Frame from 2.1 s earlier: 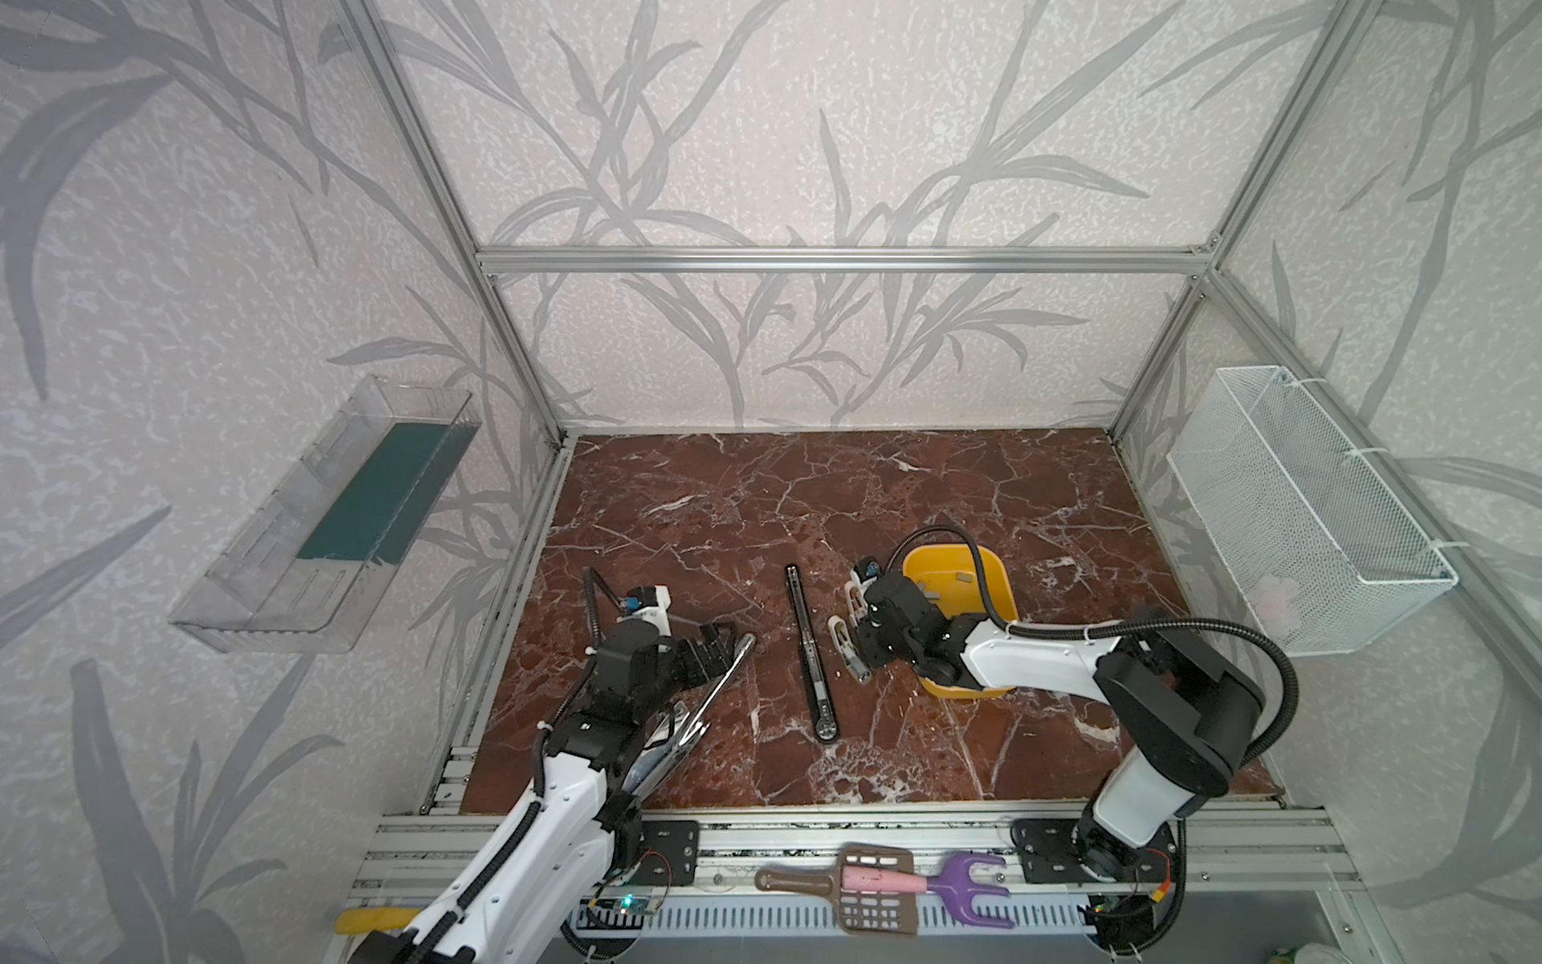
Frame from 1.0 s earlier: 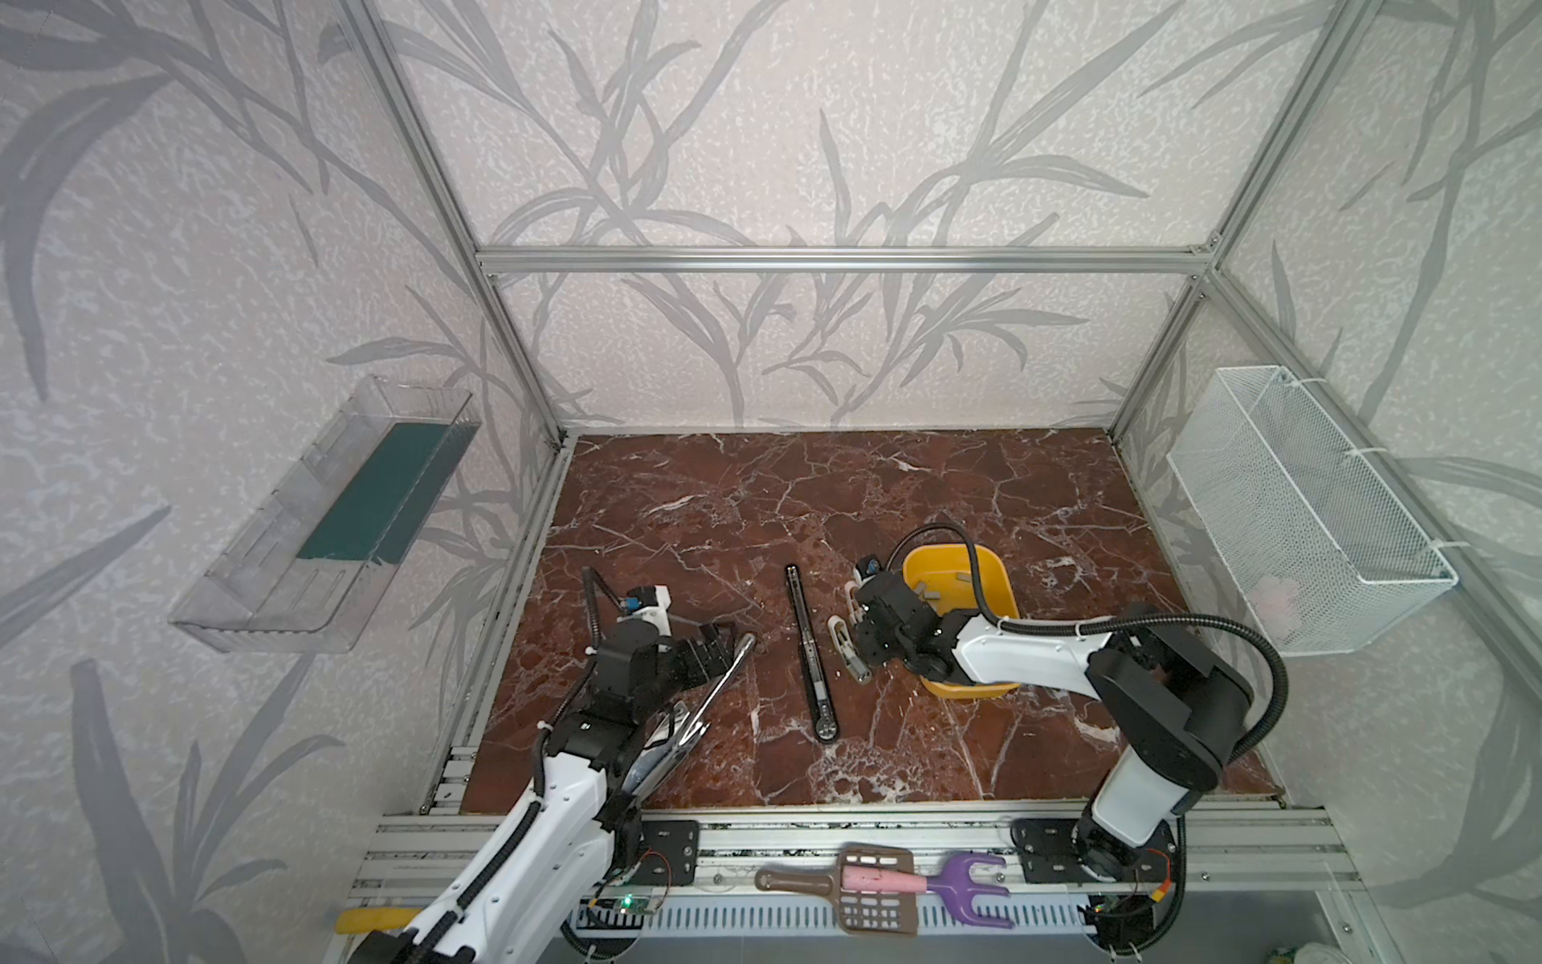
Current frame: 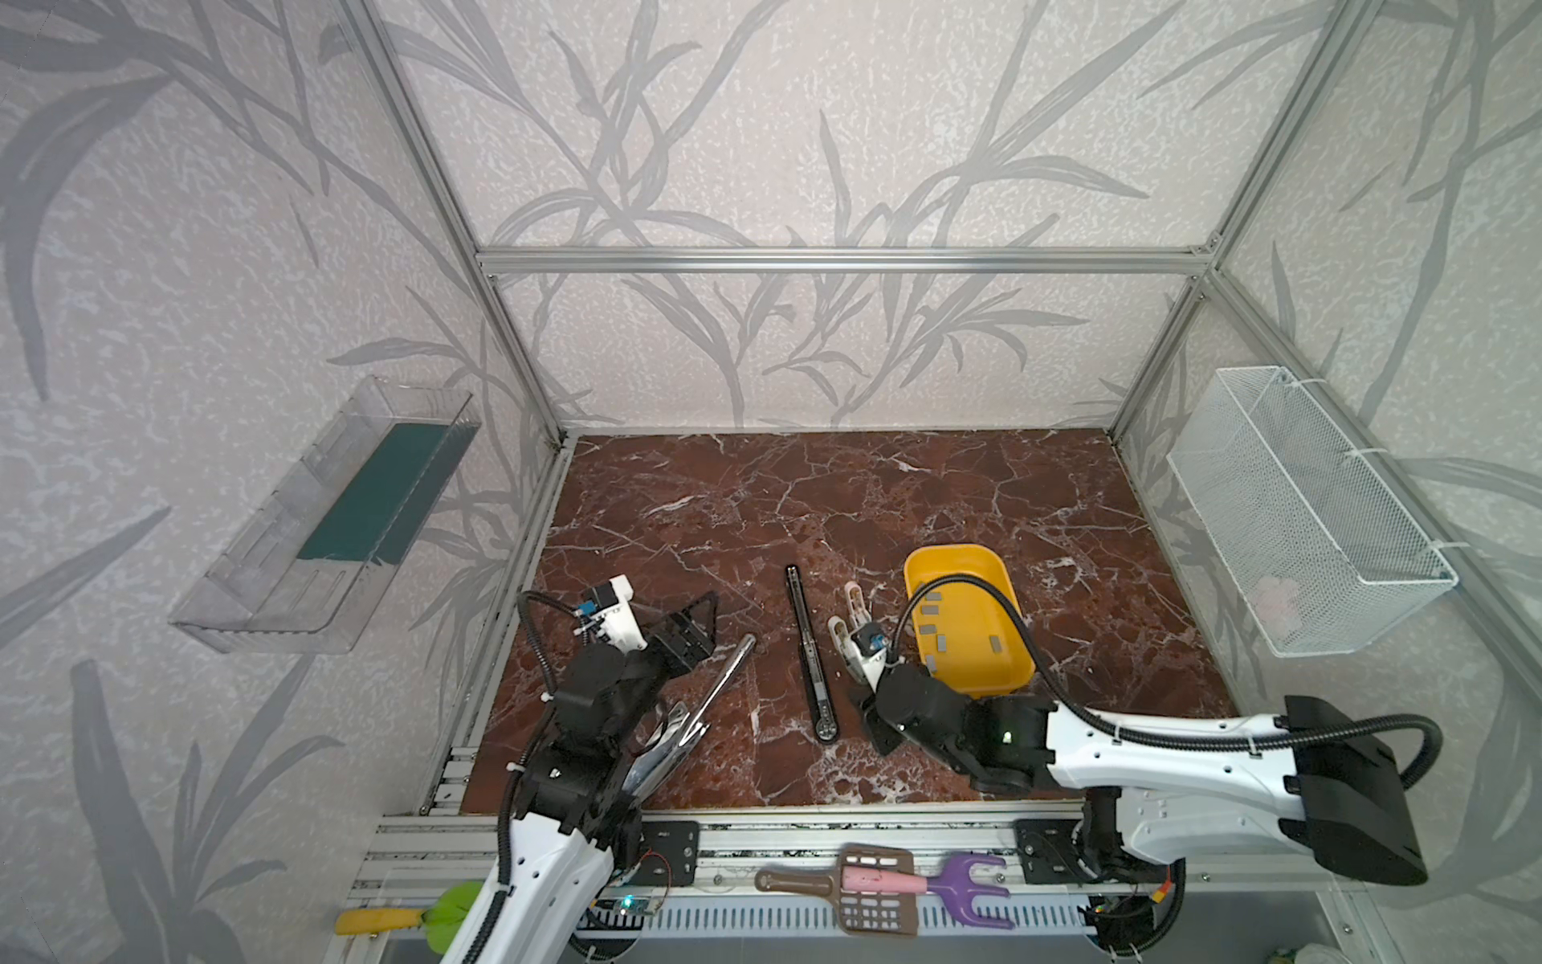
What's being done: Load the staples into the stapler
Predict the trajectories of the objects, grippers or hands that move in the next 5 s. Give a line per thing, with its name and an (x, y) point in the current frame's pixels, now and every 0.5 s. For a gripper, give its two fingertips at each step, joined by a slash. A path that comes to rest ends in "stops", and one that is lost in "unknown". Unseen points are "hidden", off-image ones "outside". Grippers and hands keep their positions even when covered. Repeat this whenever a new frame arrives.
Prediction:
black stapler: (810, 653) (810, 653) (810, 653) (801, 651) (793, 648) (786, 641) (781, 633) (780, 631) (779, 633) (783, 642) (790, 652)
left gripper: (711, 595)/(716, 615) (725, 602)/(732, 617) (730, 600)/(737, 615) (730, 586)/(746, 598) (730, 574)/(754, 583) (731, 574)/(754, 588) (739, 568)/(762, 589) (741, 557)/(768, 574) (735, 545)/(767, 555) (738, 548)/(772, 559) (748, 556)/(786, 570)
right gripper: (863, 709)/(879, 692) (817, 735)/(836, 728) (812, 711)/(831, 704) (811, 706)/(830, 697) (810, 701)/(829, 692) (803, 694)/(822, 684) (798, 687)/(817, 677) (798, 689)/(817, 679) (798, 693)/(818, 683) (805, 701)/(825, 691) (810, 706)/(829, 696)

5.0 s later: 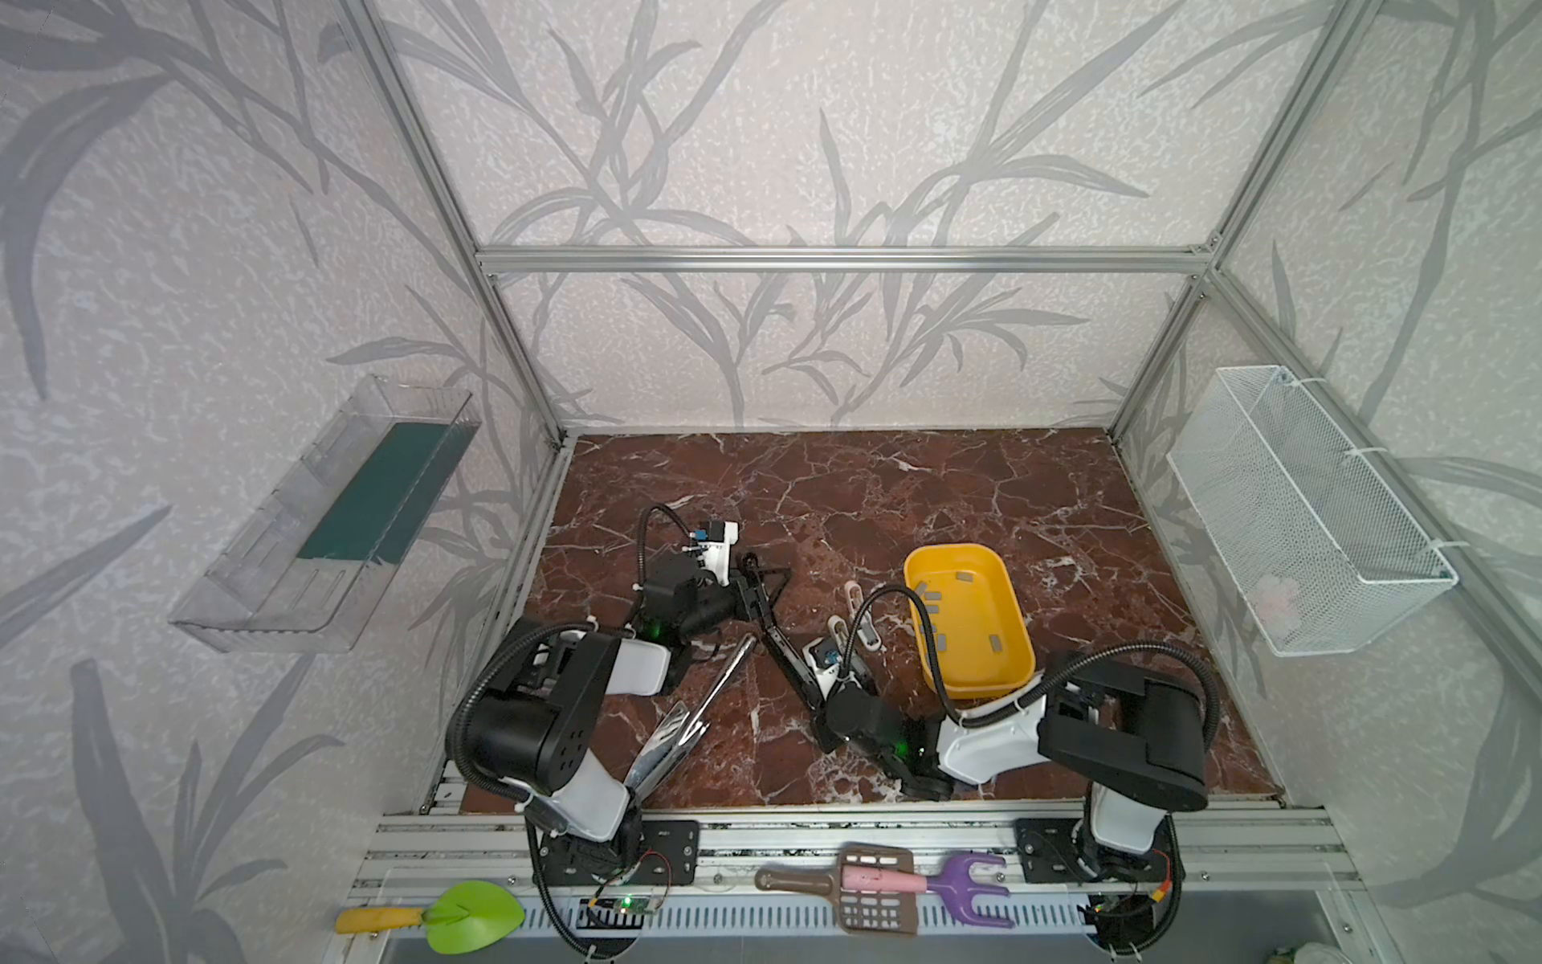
black stapler: (790, 653) (799, 669) (807, 682) (811, 689) (814, 689) (816, 684) (815, 680) (814, 678) (805, 671) (794, 660) (786, 647)
left gripper: (749, 557)/(788, 571) (773, 583)/(800, 606) (786, 612)/(805, 631) (788, 626)/(807, 642) (785, 624)/(800, 639) (784, 619)/(798, 630) (786, 623)/(802, 630) (788, 623)/(805, 630) (777, 604)/(795, 607) (767, 599)/(786, 601) (760, 590)/(779, 592)
right gripper: (810, 706)/(829, 696) (811, 706)/(831, 696) (813, 706)/(833, 696) (814, 706)/(834, 696) (817, 706)/(836, 696) (822, 708)/(842, 696) (819, 705)/(838, 693) (817, 709)/(838, 696) (814, 708)/(835, 697) (796, 692)/(820, 682) (786, 679)/(811, 669)

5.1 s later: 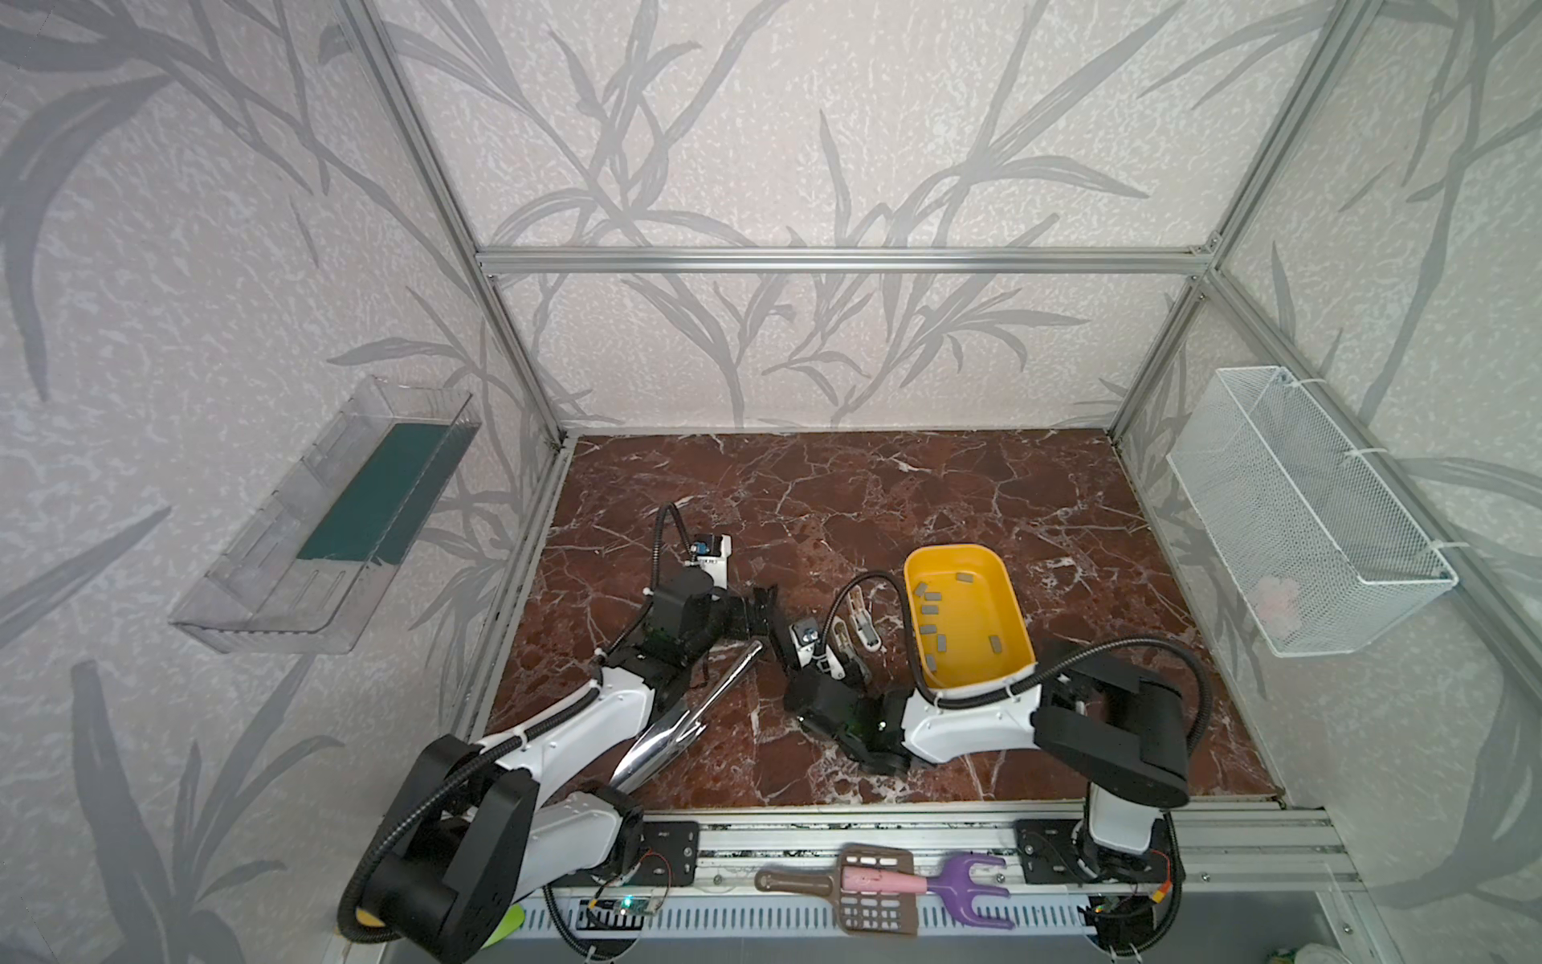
left gripper: (759, 588)/(778, 590) (769, 595)/(798, 593) (784, 595)/(813, 597) (797, 595)/(826, 602) (805, 595)/(829, 605) (816, 600)/(835, 612) (827, 618)/(844, 628) (832, 627)/(846, 637) stops
right gripper: (785, 677)/(810, 668) (838, 682)/(858, 670) (843, 676)/(862, 667) (846, 672)/(865, 665) (846, 672)/(865, 665) (846, 672)/(865, 665) (846, 672)/(865, 665) (849, 673)/(869, 665) stops

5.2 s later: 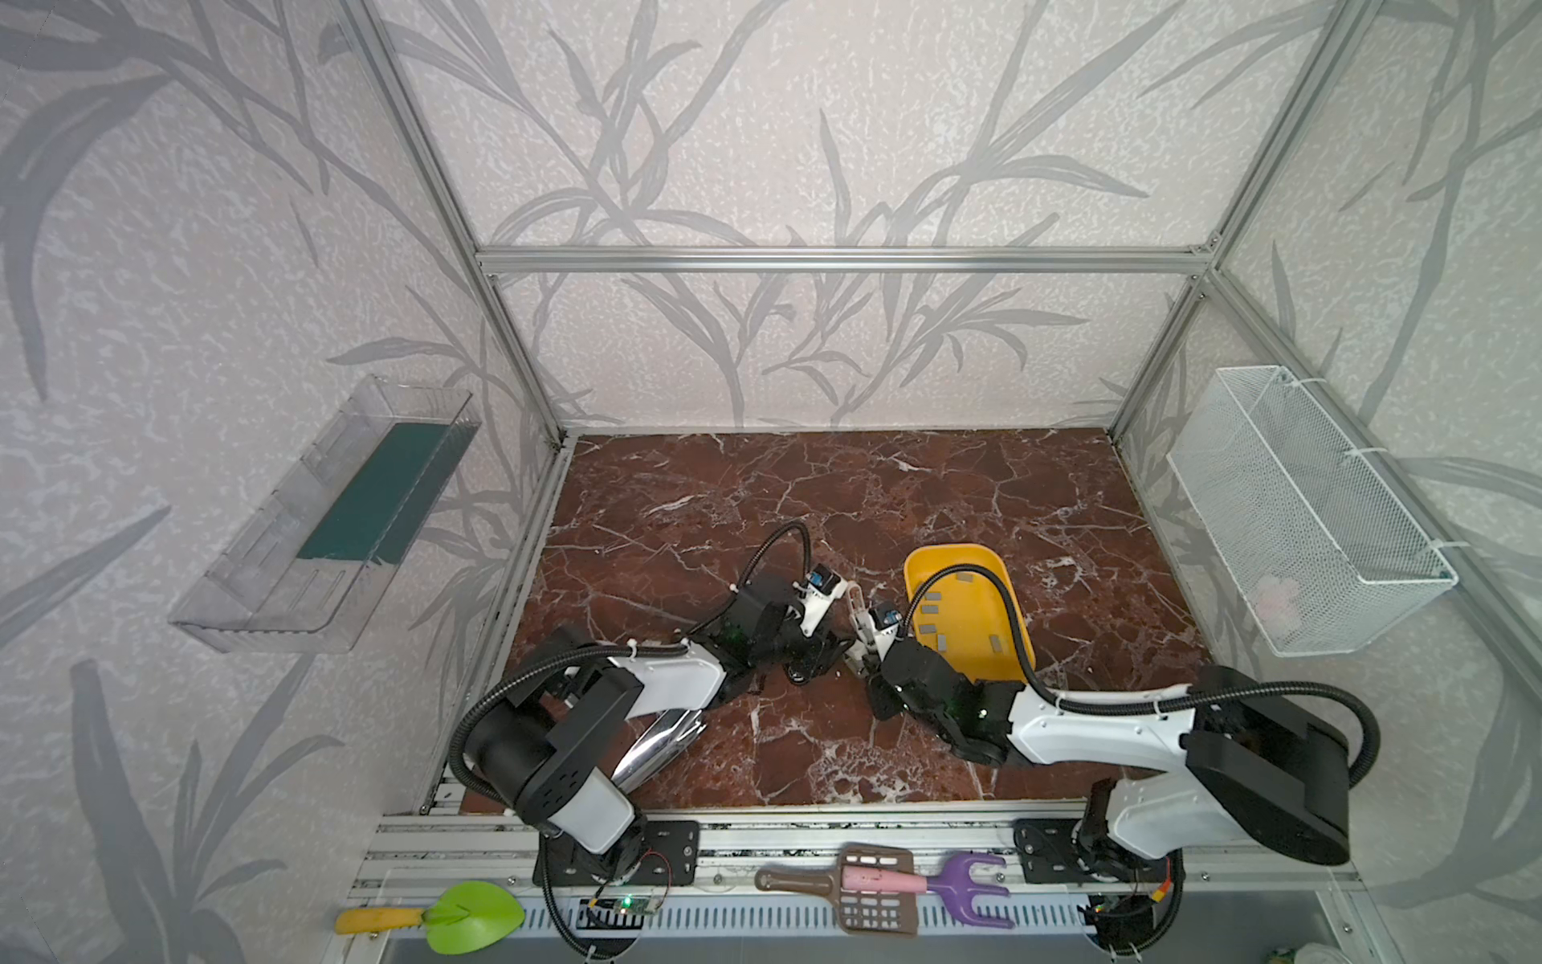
left gripper: (834, 634)/(851, 646) (836, 639)/(853, 648) (836, 639)/(853, 648) (834, 638)/(850, 647) (833, 637)/(848, 647) (831, 636)/(846, 646) (822, 612)/(836, 621) (810, 597)/(823, 603) (800, 594)/(817, 598) (788, 585)/(805, 587) (799, 572)/(816, 579)
right gripper: (860, 677)/(879, 668) (858, 672)/(877, 663) (855, 672)/(875, 663) (852, 672)/(871, 663) (849, 672)/(868, 663) (846, 672)/(865, 663) (857, 670)/(875, 659) (875, 667)/(893, 654) (888, 663)/(908, 649) (862, 650)/(881, 641) (858, 646)/(877, 636)

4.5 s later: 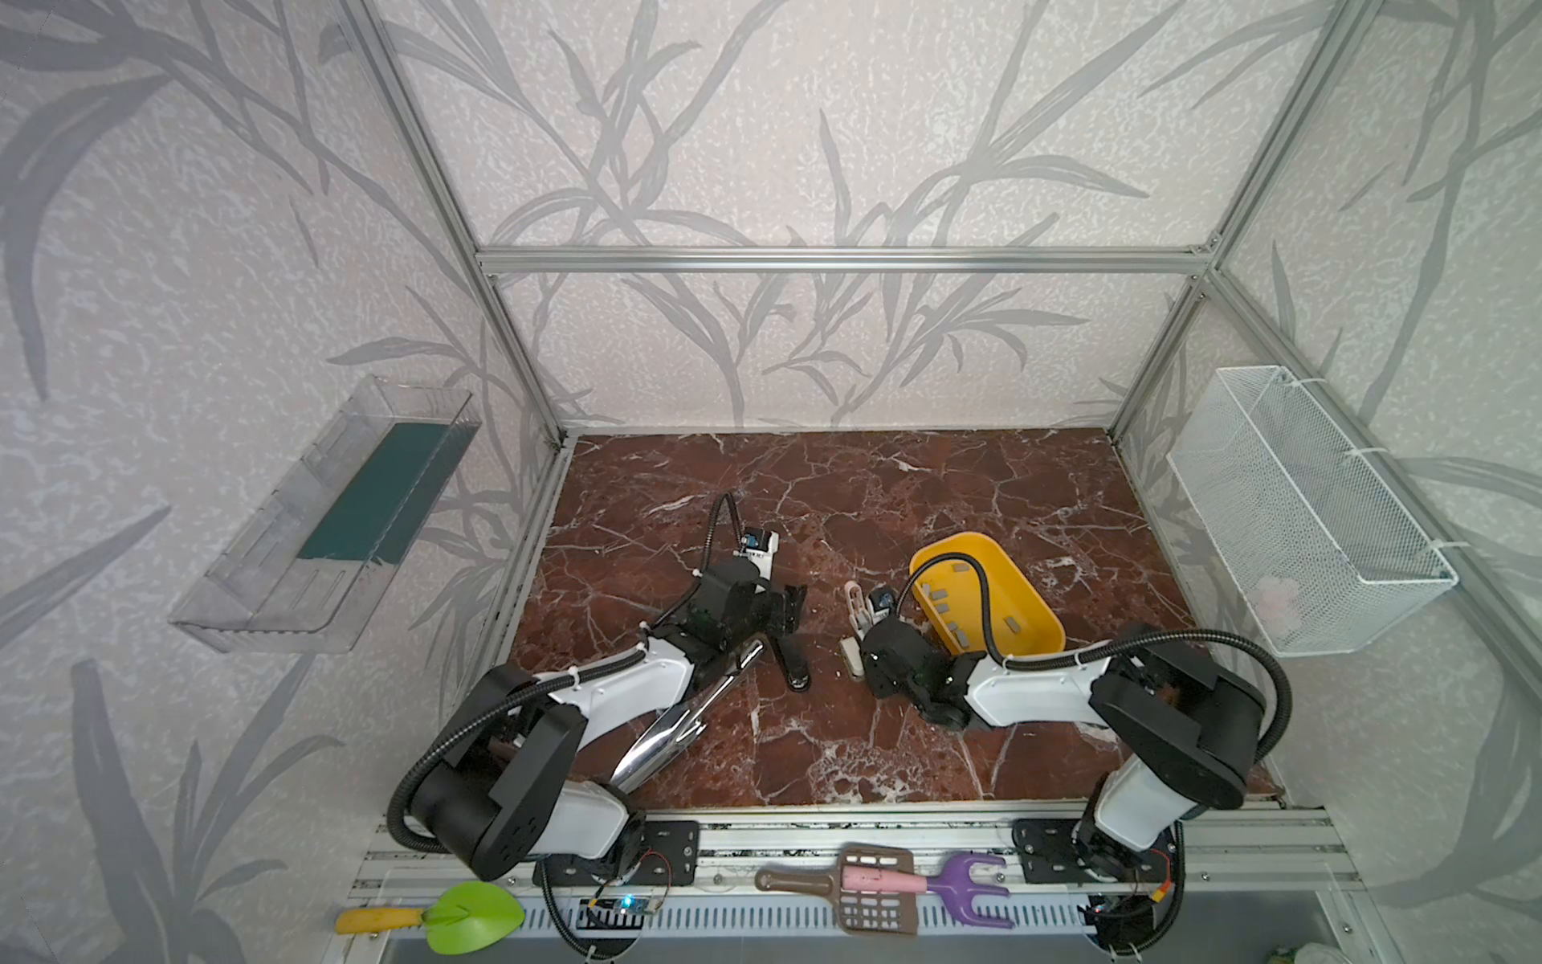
left gripper: (788, 586)/(805, 588) (798, 572)/(815, 579) (814, 569)/(831, 577) (835, 583)/(851, 596) (841, 605)/(856, 619) (844, 606)/(860, 617) (846, 612)/(862, 622) (848, 612)/(865, 622) (848, 611)/(865, 622) (847, 603)/(864, 613) (825, 567)/(843, 561)
right gripper: (863, 651)/(882, 641) (858, 646)/(877, 636) (858, 646)/(877, 636) (858, 646)/(877, 636) (861, 647)/(880, 637) (869, 650)/(886, 638) (865, 648)/(882, 636) (865, 648)/(882, 636) (868, 653)/(886, 640) (878, 652)/(898, 638) (916, 577)/(933, 586)

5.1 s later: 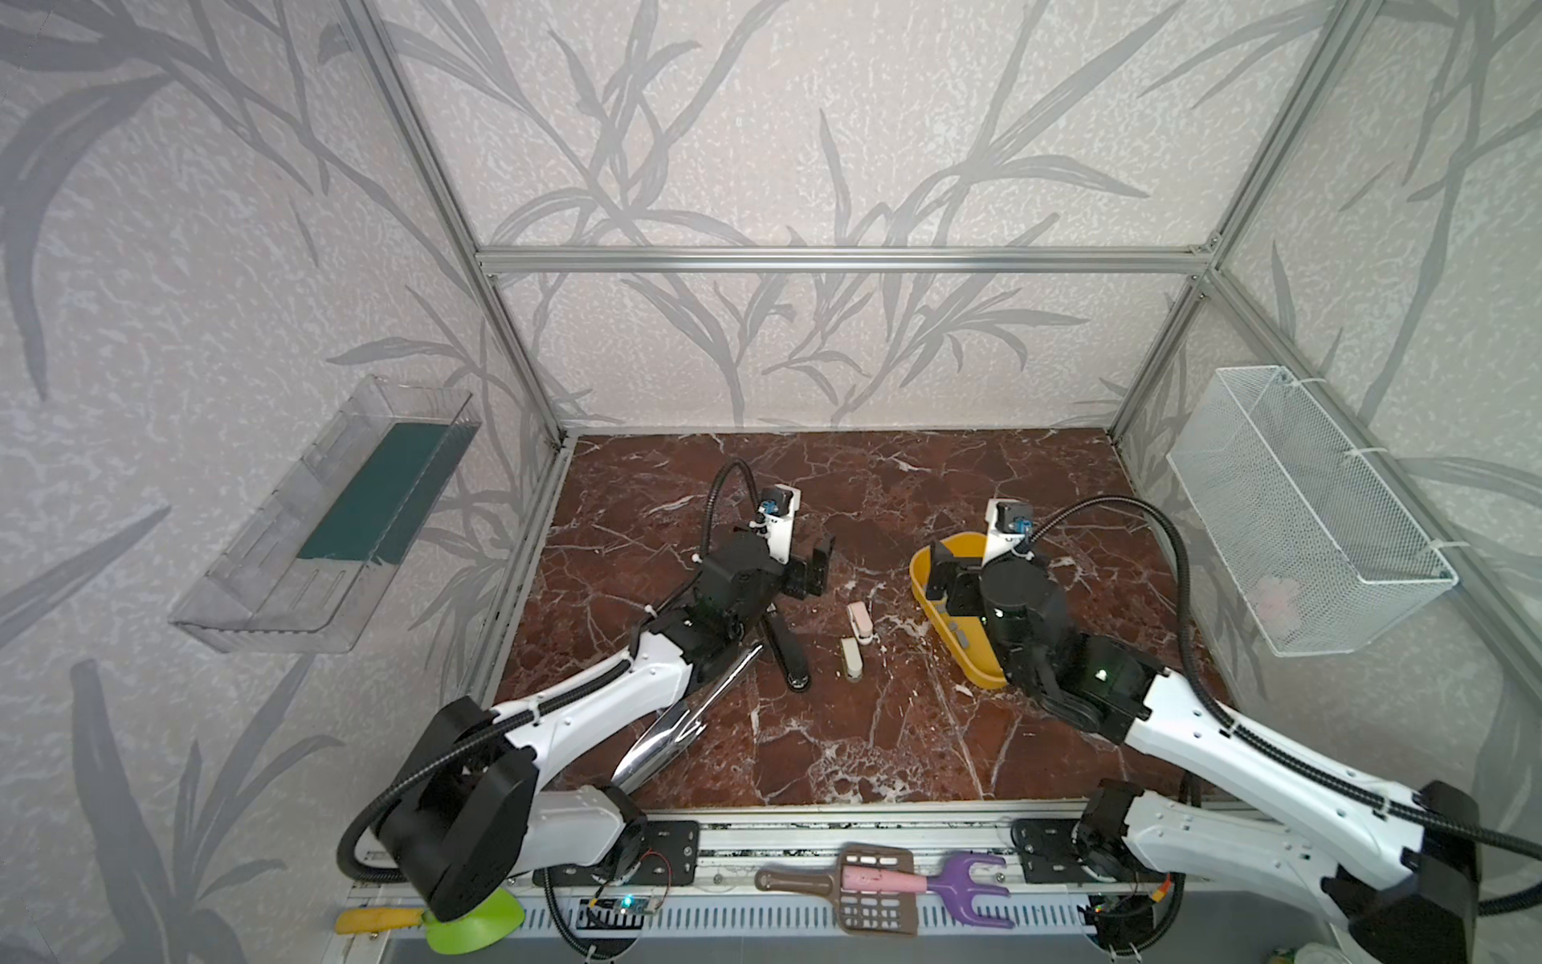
left gripper: (814, 552)/(834, 540) (564, 576)/(667, 533) (568, 582)/(666, 542) (573, 589)/(664, 551) stops
right gripper: (932, 542)/(947, 562) (1031, 586)/(1053, 566) (1014, 581)/(1034, 573) (998, 576)/(1016, 579) (988, 566)/(1005, 581) (992, 562)/(1009, 579) (985, 565)/(1004, 584) (985, 563)/(1004, 581) (990, 560)/(1008, 577) stops

